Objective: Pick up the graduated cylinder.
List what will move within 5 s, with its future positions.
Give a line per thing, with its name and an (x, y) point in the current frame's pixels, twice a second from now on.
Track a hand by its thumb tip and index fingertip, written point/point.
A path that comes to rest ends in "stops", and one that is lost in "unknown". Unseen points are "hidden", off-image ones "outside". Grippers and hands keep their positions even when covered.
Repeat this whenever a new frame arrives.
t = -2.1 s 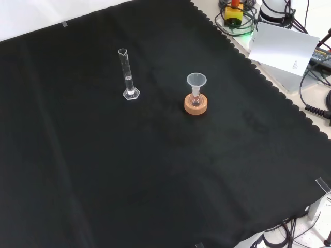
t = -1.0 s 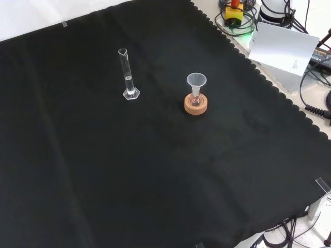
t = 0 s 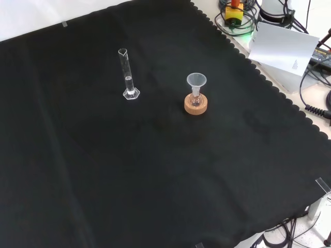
five-fingered robot hand: outside (139, 24)/(107, 18) (137, 39)/(104, 30) (141, 47)/(107, 39) (144, 54)/(109, 48) (145, 60)/(110, 56) (143, 66)/(111, 65) (142, 68)/(112, 68) (141, 70)/(113, 71) (140, 71)/(114, 75) (139, 73)/(116, 77)

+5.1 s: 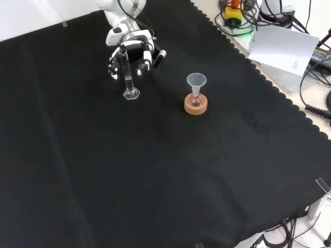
glass graduated cylinder: (128, 75) (128, 75) (128, 75) (128, 75) (128, 75) (127, 75) (126, 74) (126, 71) (126, 68) (127, 63) (130, 56)
five-fingered robot hand: (139, 73)/(116, 78) (139, 75)/(117, 79) (138, 76)/(117, 81) (136, 75)/(119, 81) (134, 76)/(119, 82) (133, 76)/(119, 83) (132, 77)/(122, 84) (131, 75)/(122, 81) (131, 74)/(122, 79) (133, 71)/(123, 74) (136, 64)/(125, 66)

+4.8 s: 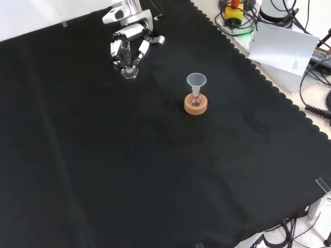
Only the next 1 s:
glass graduated cylinder: (128, 59) (133, 51) (144, 43)
five-fingered robot hand: (133, 67)/(123, 70) (139, 59)/(127, 61) (149, 52)/(136, 54)

